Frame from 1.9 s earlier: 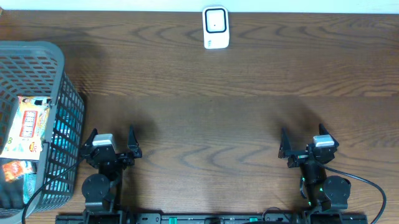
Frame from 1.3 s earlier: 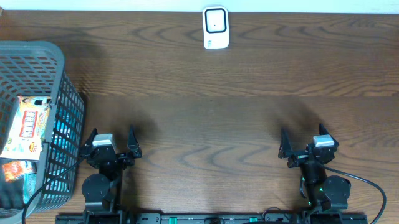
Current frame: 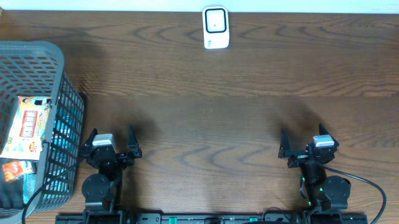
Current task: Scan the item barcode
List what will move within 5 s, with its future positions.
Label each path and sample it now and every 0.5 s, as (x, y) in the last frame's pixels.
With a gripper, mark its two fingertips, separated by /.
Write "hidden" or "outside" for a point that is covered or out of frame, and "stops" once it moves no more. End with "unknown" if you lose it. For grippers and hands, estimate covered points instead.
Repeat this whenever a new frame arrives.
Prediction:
robot's left gripper: (96, 130)/(130, 126) (96, 130)/(130, 126) (96, 130)/(130, 126) (99, 129)/(132, 127) (109, 125)/(142, 128) (101, 118)/(138, 121) (105, 107)/(142, 112) (86, 93)/(124, 90) (30, 88)/(65, 58) outside (13, 156)/outside

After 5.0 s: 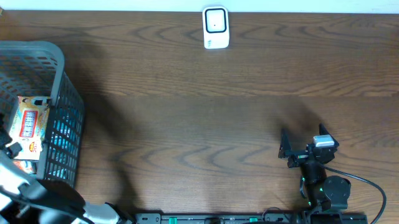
large yellow and white wipes pack: (27, 127) (27, 127) (27, 127) (28, 127) (30, 127) (32, 126) (32, 127) (32, 127) (36, 126) (38, 124) (41, 123)
grey plastic basket: (32, 128) (32, 128) (33, 128) (33, 128) (35, 128) (35, 128) (36, 128) (36, 128) (37, 128) (39, 128) (42, 128)
small orange packet: (17, 170) hidden hidden hidden hidden hidden hidden hidden (25, 175) stops
light teal packet: (42, 185) (42, 185) (43, 185) (43, 184) (45, 184) (46, 184) (46, 184) (47, 183) (49, 183) (51, 183) (53, 183)
robot's left gripper: (13, 156)/outside (30, 156)/(11, 133) (56, 153)/(40, 131) (64, 156)/(46, 136) (71, 159)/(55, 143) (52, 160)/(44, 138) (40, 156)/(34, 126) (57, 156)/(43, 130) (74, 151)/(58, 129) (69, 145)/(59, 132) (69, 144)/(61, 127)

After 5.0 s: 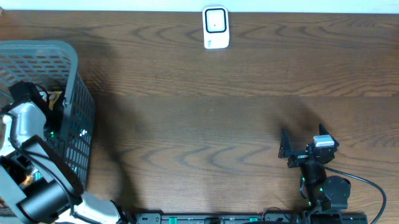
blue Listerine mouthwash bottle: (66, 128) (52, 114) (38, 100) (47, 83) (75, 66) (134, 84) (185, 107) (210, 118) (218, 122) stops
robot's left gripper: (69, 144)/(61, 127) (49, 126)/(39, 105) (31, 114)/(19, 92) (26, 90)/(12, 67) (86, 70)/(82, 48) (148, 101)/(162, 85) (181, 113)/(199, 103) (199, 122)/(216, 115) (209, 126)/(227, 124) stops

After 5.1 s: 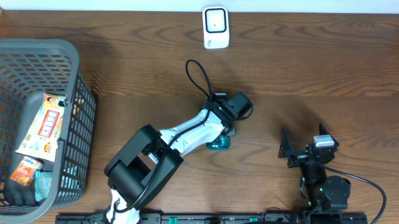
robot's left gripper: (207, 126)/(226, 126) (207, 122)/(226, 121) (204, 112)/(231, 113) (159, 81)/(197, 73) (58, 81)/(89, 53) (15, 83)/(43, 46) outside outside outside (43, 143)/(25, 117) (61, 144)/(47, 122)

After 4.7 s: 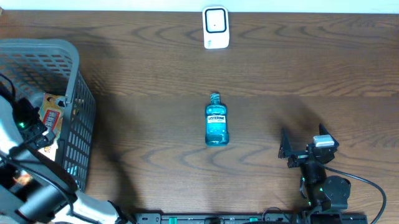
large yellow and white wipes pack: (44, 126) (44, 126) (45, 126) (44, 126) (34, 114) (25, 90) (75, 70) (157, 100) (175, 121) (177, 124) (179, 124)
robot's left gripper: (50, 144)/(32, 121) (65, 142)/(52, 119) (65, 143)/(51, 121) (58, 132)/(58, 131) (47, 122)/(46, 120) (6, 106)/(5, 104) (81, 77)/(81, 76) (159, 100)/(160, 99) (168, 130)/(169, 129) (170, 128)/(184, 117) (172, 108)/(173, 107)

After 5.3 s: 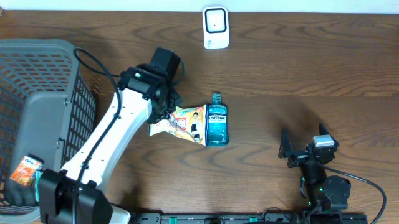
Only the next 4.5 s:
blue Listerine mouthwash bottle: (217, 121) (217, 121) (217, 121) (217, 121) (218, 121) (238, 123) stops
large yellow and white wipes pack: (180, 124) (175, 124) (176, 124) (176, 124) (179, 123) (198, 128) (193, 132) stops
robot's left gripper: (165, 110)/(166, 109) (164, 130)/(164, 130) (162, 129)/(163, 128) (152, 116)/(153, 115) (177, 122)/(178, 122) (195, 126)/(195, 126) (173, 118)/(174, 118) (166, 141)/(167, 141) (152, 131)/(153, 130) (163, 133)/(164, 133)

